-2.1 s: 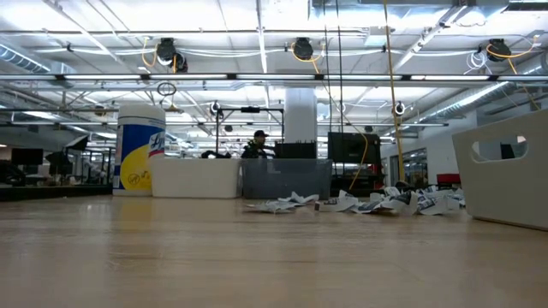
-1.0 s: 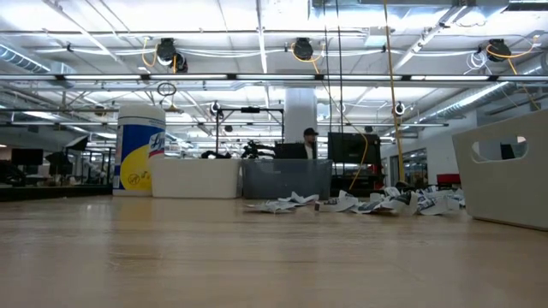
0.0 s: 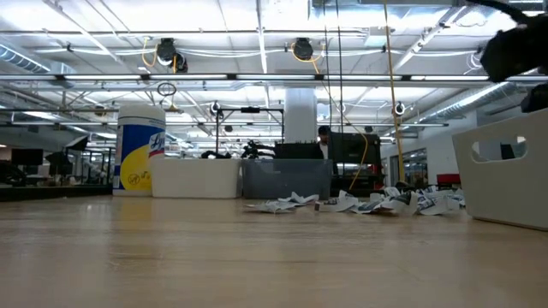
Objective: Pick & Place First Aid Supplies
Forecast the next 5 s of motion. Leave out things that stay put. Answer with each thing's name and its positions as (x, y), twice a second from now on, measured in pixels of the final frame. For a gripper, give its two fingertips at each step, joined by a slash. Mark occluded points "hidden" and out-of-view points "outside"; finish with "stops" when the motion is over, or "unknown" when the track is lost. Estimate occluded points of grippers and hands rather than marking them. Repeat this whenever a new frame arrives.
robot's left gripper: outside (155, 18)/outside (148, 67)/(143, 51) (142, 84)/(139, 69) (142, 71)/(137, 53) stops
robot's right gripper: outside outside outside outside outside outside outside/(534, 125) (374, 115)/(366, 119) (318, 149)/(311, 151) (314, 184)/(304, 184) (315, 202)/(311, 201)

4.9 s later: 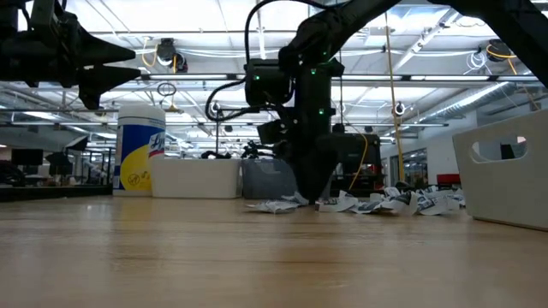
white first aid packet: (299, 199) (313, 171) (309, 154) (293, 145) hidden hidden hidden hidden hidden hidden hidden
robot's right gripper: (314, 202)/(308, 200) (324, 185)/(324, 185) (326, 137)/(326, 137) (296, 135)/(296, 135) (299, 170)/(299, 170) (300, 173)/(300, 171) (305, 151)/(302, 149) (296, 142)/(291, 143) (302, 178)/(295, 177) (305, 205)/(297, 203) (290, 203)/(289, 203)

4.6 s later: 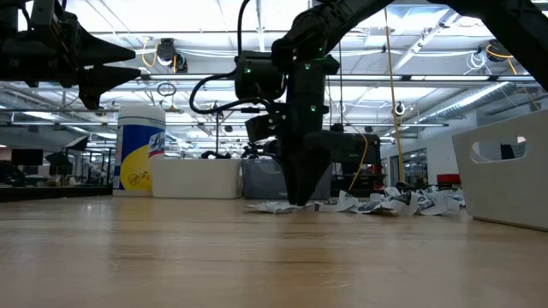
white first aid packet: (295, 205) (291, 205) (287, 204) (285, 203) (284, 203) (289, 199) (298, 185) (300, 160) hidden hidden hidden
robot's right gripper: (302, 205)/(295, 203) (289, 202)/(289, 202) (291, 182)/(281, 180) (279, 189)/(262, 185) (281, 208)/(270, 206) (272, 208)/(272, 207) (288, 170)/(288, 170) (298, 150)/(298, 150) (282, 140)/(282, 140) (292, 163)/(292, 163) (293, 170)/(288, 166)

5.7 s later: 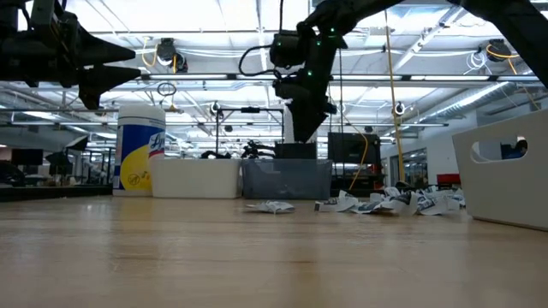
white first aid packet: (271, 207) (271, 207) (271, 207) (271, 207) (269, 207) (267, 206) (299, 172) (337, 129) (318, 136) (307, 147) hidden
robot's right gripper: (297, 140)/(303, 141) (291, 119)/(301, 124) (267, 101)/(278, 111) (260, 158)/(273, 165) (266, 199)/(278, 204) (275, 205)/(276, 205) (308, 164)/(308, 164) (350, 124)/(350, 124) (323, 132)/(323, 132) (310, 150)/(310, 150) (311, 170)/(311, 170)

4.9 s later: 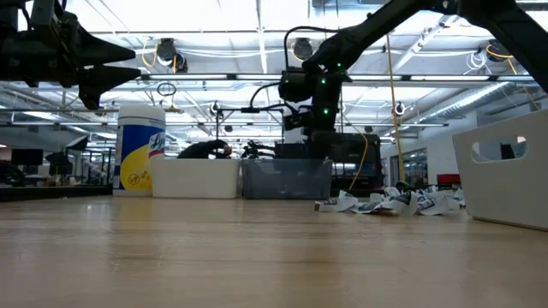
white first aid packet: (349, 198) (349, 198) (349, 198) (349, 198) (349, 198) (349, 198) (349, 199) (350, 203) (351, 182) (341, 136) (330, 135)
robot's right gripper: (312, 170)/(312, 170) (311, 171)/(309, 167) (309, 138)/(310, 138) (334, 137)/(340, 138) (356, 151)/(360, 151) (342, 150)/(347, 151) (345, 186)/(351, 186) (345, 198)/(347, 198) (354, 176)/(354, 176) (343, 124)/(343, 124) (324, 135)/(324, 135)

